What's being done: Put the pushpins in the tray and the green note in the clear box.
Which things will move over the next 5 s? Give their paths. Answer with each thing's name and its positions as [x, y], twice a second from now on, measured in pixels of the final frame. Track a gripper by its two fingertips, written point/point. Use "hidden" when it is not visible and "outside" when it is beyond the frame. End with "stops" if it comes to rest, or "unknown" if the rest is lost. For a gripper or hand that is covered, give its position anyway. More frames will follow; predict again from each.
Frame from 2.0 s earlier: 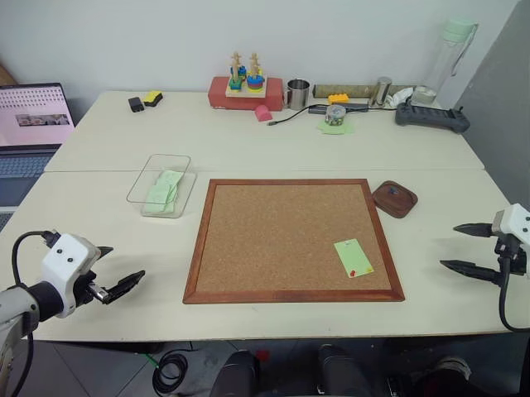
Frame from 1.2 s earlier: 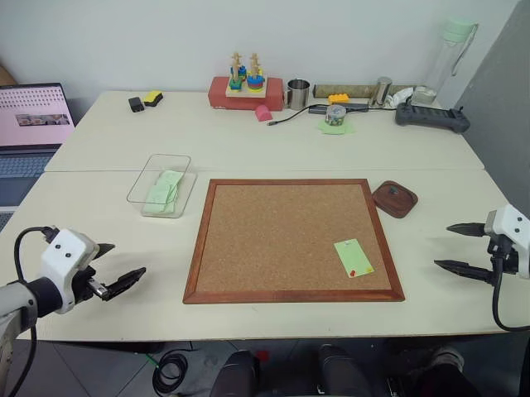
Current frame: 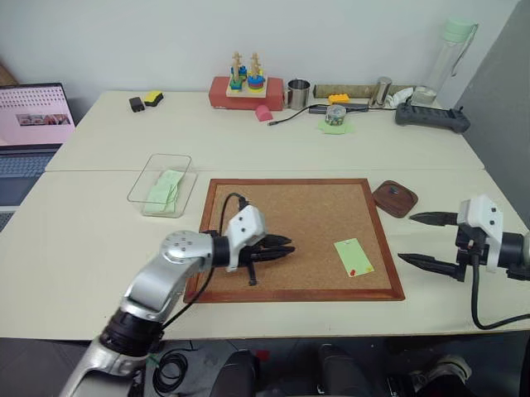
white pushpin: [347, 243] [349, 243] [350, 243] [350, 243] [349, 240] [365, 211] [383, 206] [401, 202] [406, 202] stops
left gripper: [291, 241]/[296, 249] [297, 247]/[299, 251] stops
right gripper: [409, 218]/[397, 255] [369, 213]/[359, 248] [356, 222]/[349, 246] [349, 239]/[346, 246] [347, 238]/[346, 242] [364, 209]/[363, 213] [380, 203]/[377, 210] [396, 197]/[392, 207] [391, 228]/[382, 247] [372, 261]/[370, 277] [372, 266]/[371, 270]

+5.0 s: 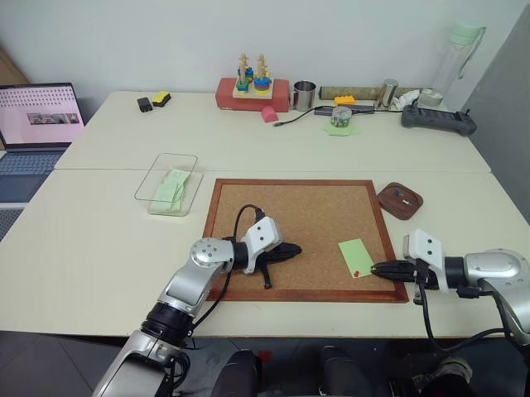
green paper note: [359, 259] [353, 257] [353, 257] [353, 257] [353, 257] [353, 257] [353, 253] [353, 232] [341, 223] [334, 214] [319, 215]
yellow pushpin: [373, 268] [385, 225] hidden hidden [420, 209] [421, 210] [421, 210] hidden hidden [422, 211] [422, 209]
red pushpin: [357, 274] [357, 274] [357, 274] [357, 274] [357, 274] [357, 274] [357, 268] [356, 240] [347, 231] [338, 226] [325, 229]
left gripper: [301, 247]/[302, 251] [301, 247]/[302, 251] [301, 247]/[302, 250] [301, 247]/[302, 250] [301, 246]/[302, 250] [301, 246]/[303, 250] [301, 246]/[302, 249] [296, 245]/[299, 247] [301, 245]/[307, 251] [316, 223]/[320, 224] [324, 209]/[328, 208]
right gripper: [372, 266]/[371, 270] [385, 223]/[384, 227] [384, 222]/[379, 232] [383, 221]/[375, 237] [367, 244]/[361, 268] [354, 262]/[351, 286] [354, 260]/[353, 270] [354, 237]/[354, 241] [345, 227]/[344, 232] [335, 222]/[335, 227] [322, 226]/[322, 231]

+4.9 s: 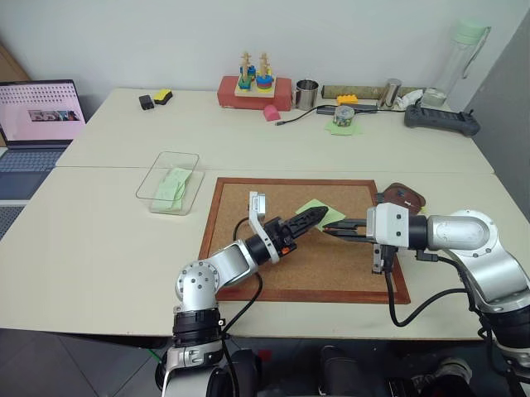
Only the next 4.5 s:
green paper note: [320, 215] [316, 213] [311, 212] [302, 203] [298, 204] [291, 203] [172, 146] [167, 175] [168, 182] [168, 182]
red pushpin: [326, 229] [321, 229] [321, 220] [368, 191] hidden hidden hidden hidden hidden hidden
left gripper: [325, 209]/[329, 208] [320, 206]/[323, 205] [317, 209]/[319, 209] [308, 200]/[309, 201] [304, 201]/[305, 202] [296, 199]/[298, 200] [176, 146]/[180, 146] [162, 153]/[166, 154] [141, 147]/[169, 154] [129, 139]/[169, 152]
right gripper: [323, 227]/[323, 232] [318, 226]/[318, 231] [317, 217]/[317, 222] [367, 188]/[365, 192] [392, 192]/[391, 197] [393, 190]/[396, 206] [335, 165]/[328, 194] [326, 174]/[320, 203] [328, 178]/[322, 206] [332, 179]/[325, 207]

